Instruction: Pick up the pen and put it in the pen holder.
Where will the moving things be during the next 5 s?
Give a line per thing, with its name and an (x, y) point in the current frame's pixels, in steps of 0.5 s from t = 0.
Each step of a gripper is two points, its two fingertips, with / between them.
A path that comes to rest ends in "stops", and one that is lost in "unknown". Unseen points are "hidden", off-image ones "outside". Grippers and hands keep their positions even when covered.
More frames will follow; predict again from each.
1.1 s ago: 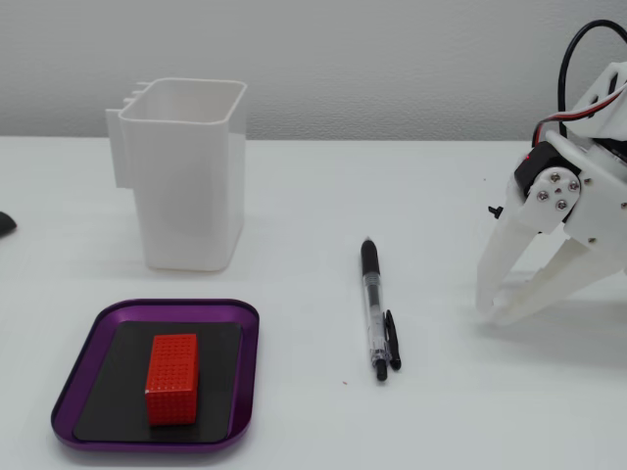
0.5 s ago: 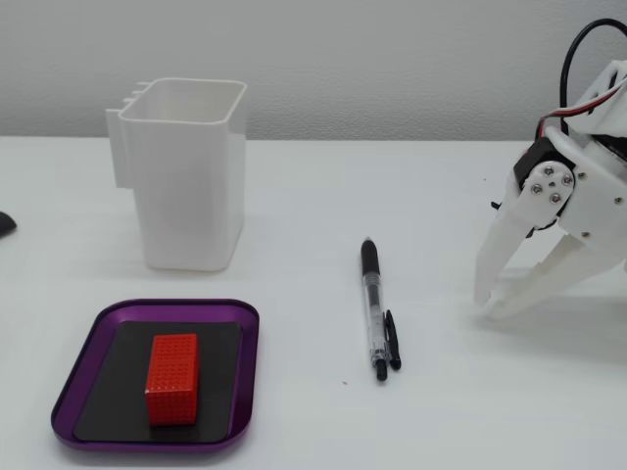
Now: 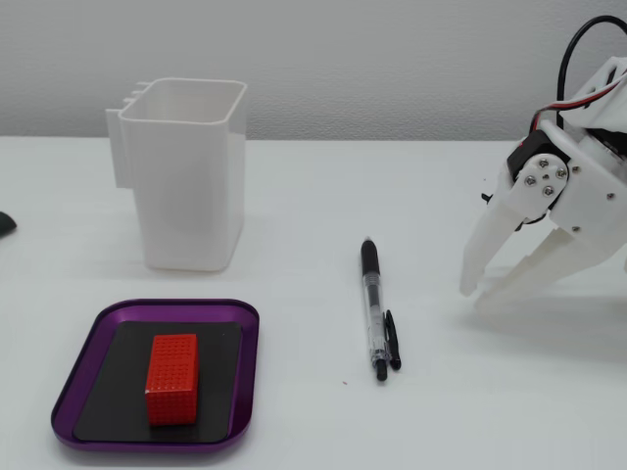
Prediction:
black and clear pen: (375, 308) (375, 308) (375, 308) (381, 308) (394, 307) (396, 314) (422, 324) (407, 284) (371, 77) (261, 25) (133, 12)
white robot gripper: (465, 294)/(476, 308) (424, 172)/(443, 198) (363, 304)/(450, 308) (344, 309)/(422, 315) (379, 300)/(406, 304) (383, 306)/(408, 311) (395, 319)/(431, 319) (386, 275)/(415, 278) (357, 65)/(383, 70) (250, 15)/(270, 27) (124, 4)/(136, 25)

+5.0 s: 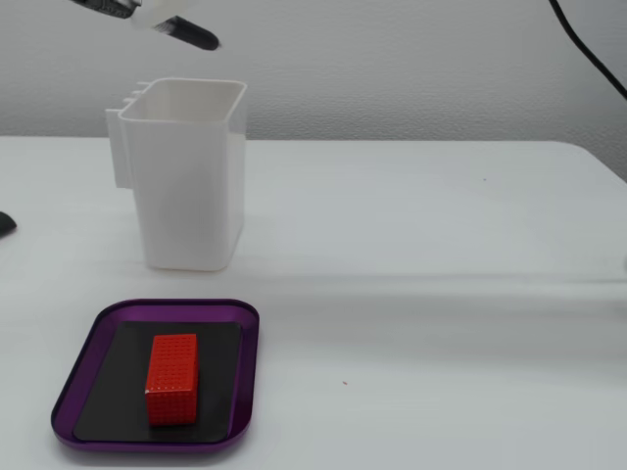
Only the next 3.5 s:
black and clear pen: (133, 12) (136, 85) (165, 152) stops
white robot gripper: (124, 4)/(136, 25) (137, 61)/(147, 87) (146, 60)/(165, 89) outside (434, 170)/(464, 207) (460, 257)/(475, 276) (467, 279)/(478, 293) (467, 280)/(478, 294)

